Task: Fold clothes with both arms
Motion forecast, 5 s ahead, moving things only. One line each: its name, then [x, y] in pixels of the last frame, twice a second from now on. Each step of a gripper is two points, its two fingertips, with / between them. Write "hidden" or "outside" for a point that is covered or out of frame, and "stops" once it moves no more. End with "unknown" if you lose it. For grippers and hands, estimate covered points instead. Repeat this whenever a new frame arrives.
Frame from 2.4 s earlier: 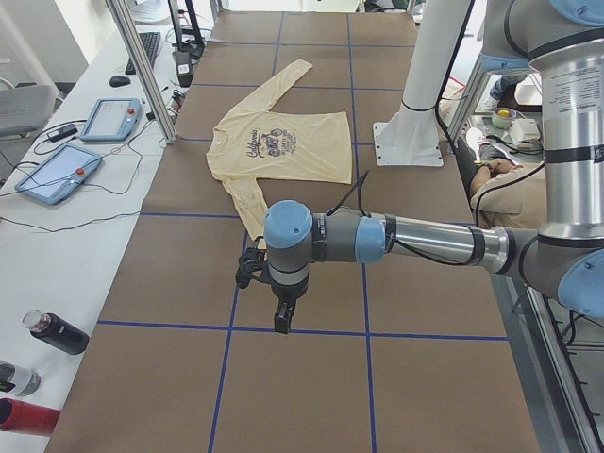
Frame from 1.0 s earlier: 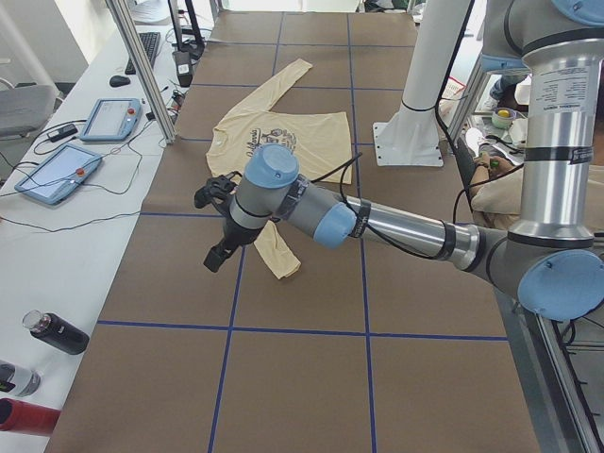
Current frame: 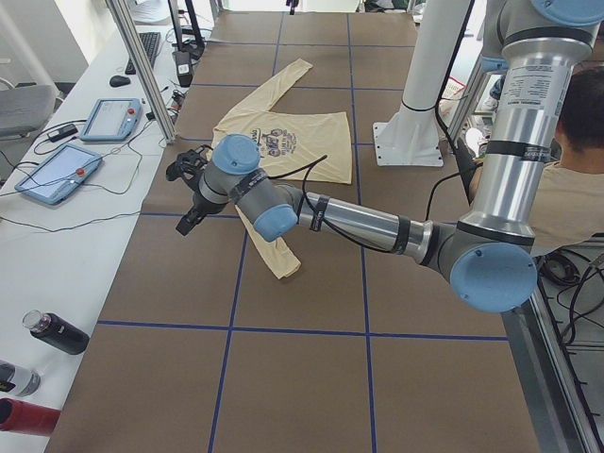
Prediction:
robot's right gripper: [292, 17]/[288, 8] [293, 45]/[291, 37] [294, 57]/[293, 50] [297, 63]/[295, 56] [300, 64]/[298, 58] [301, 65]/[300, 59] [301, 65]/[301, 61] [301, 63]/[301, 63] [291, 53]/[291, 53] [272, 63]/[272, 63] [254, 106]/[254, 106]

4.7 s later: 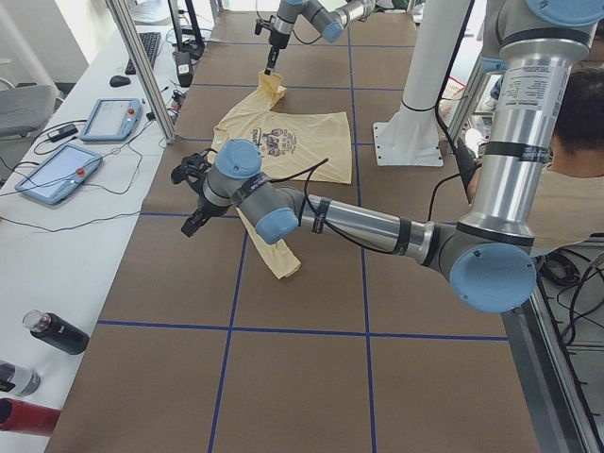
robot's left gripper: [190, 231]/[213, 210] [191, 232]/[214, 211] [191, 232]/[214, 211] [191, 232]/[214, 210] [192, 233]/[215, 212] [220, 247]/[241, 226] [251, 261]/[266, 238] [262, 277]/[271, 255] [271, 278]/[275, 262] [275, 278]/[279, 262] [276, 280]/[280, 264]
robot's right gripper: [267, 77]/[267, 77] [246, 121]/[246, 121] [237, 141]/[238, 141] [239, 150]/[241, 148] [234, 143]/[242, 132] [235, 110]/[244, 98] [259, 69]/[262, 58] [274, 41]/[274, 31] [277, 32]/[276, 22] stops

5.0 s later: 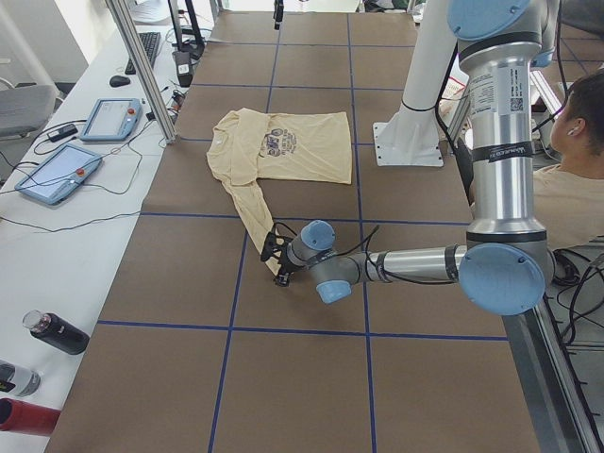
pale yellow long-sleeve shirt: [273, 159] [273, 159] [273, 159] [273, 158] [273, 155] [273, 151] [273, 147] stops
robot's left gripper: [276, 280]/[280, 264] [276, 280]/[281, 265] [278, 273]/[280, 269] [282, 257]/[282, 257] [263, 200]/[263, 199] [248, 138]/[248, 137] [244, 102]/[244, 101] [250, 92]/[250, 91] [252, 94]/[252, 93] [252, 101]/[248, 88] [259, 102]/[257, 85]
robot's right gripper: [277, 31]/[276, 22] [277, 31]/[276, 22] [277, 31]/[276, 22] [277, 31]/[276, 22] [277, 31]/[276, 22] [277, 32]/[276, 22] [278, 29]/[277, 20] [283, 16]/[280, 8] stops

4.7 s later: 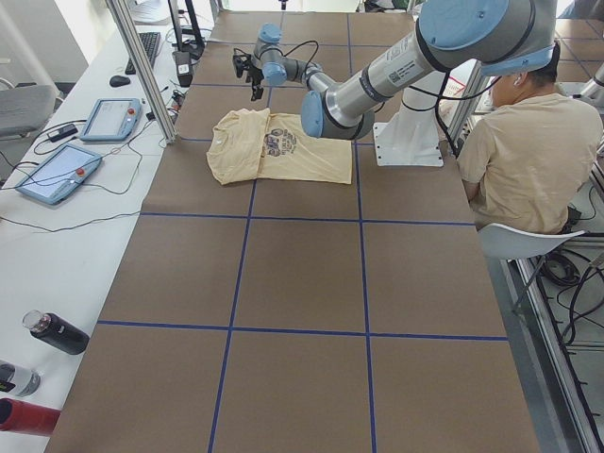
robot's left gripper: [253, 101]/[249, 84] [264, 109]/[263, 91] [280, 135]/[285, 116] [297, 142]/[300, 121] [322, 172]/[324, 152] [339, 182]/[339, 164] [340, 185]/[340, 171] [344, 182]/[344, 170] [347, 183]/[348, 171] [348, 185]/[348, 175] [348, 179]/[348, 179]
robot's right gripper: [284, 12]/[281, 4] [283, 15]/[282, 8] [291, 39]/[292, 32] [313, 67]/[314, 59] [328, 78]/[329, 69] stops

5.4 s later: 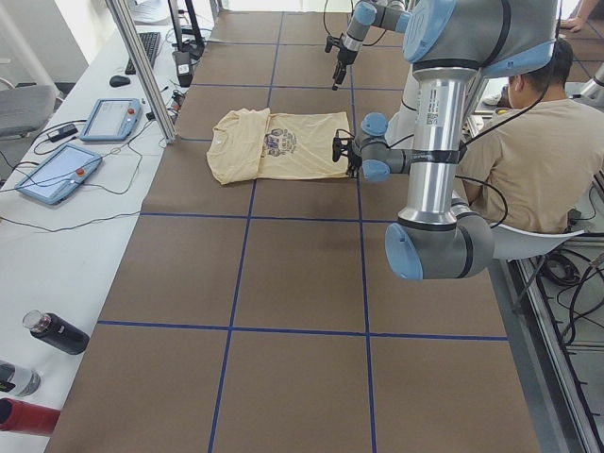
pale yellow long-sleeve shirt: [276, 145] [276, 145] [276, 145] [276, 145] [276, 145] [276, 145] [276, 145] [276, 145] [276, 145] [282, 143] [295, 139]
robot's left gripper: [348, 174]/[348, 173] [348, 171]/[348, 171] [348, 171]/[348, 170] [348, 170]/[348, 170] [348, 170]/[348, 170] [348, 170]/[348, 170] [348, 169]/[348, 169] [348, 169]/[348, 169] [348, 169]/[348, 168] [348, 167]/[348, 167] [356, 145]/[356, 145]
robot's right gripper: [334, 92]/[335, 81] [340, 112]/[340, 103] [342, 116]/[342, 110] [342, 117]/[341, 110] [341, 117]/[341, 112] [341, 117]/[341, 112] [341, 117]/[341, 112] [342, 117]/[342, 113] [342, 117]/[342, 114] [341, 114]/[341, 114] [348, 93]/[348, 93]

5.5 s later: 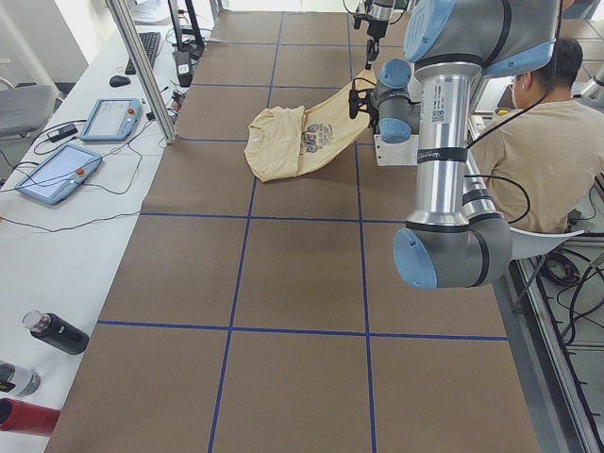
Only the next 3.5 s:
pale yellow long-sleeve shirt: [309, 135] [299, 138] [291, 139] [285, 140] stops
robot's left gripper: [370, 127]/[370, 127] [344, 136]/[344, 136] [302, 135]/[302, 134] [280, 136]/[280, 135] [267, 153]/[267, 153] [259, 165]/[259, 164] [262, 160]/[263, 148] [282, 178]/[285, 158]
robot's right gripper: [367, 71]/[367, 71] [346, 71]/[346, 71] [309, 71]/[309, 70] [284, 72]/[284, 72] [266, 89]/[266, 89] [259, 96]/[259, 96] [251, 91]/[257, 82] [252, 87]/[258, 77]

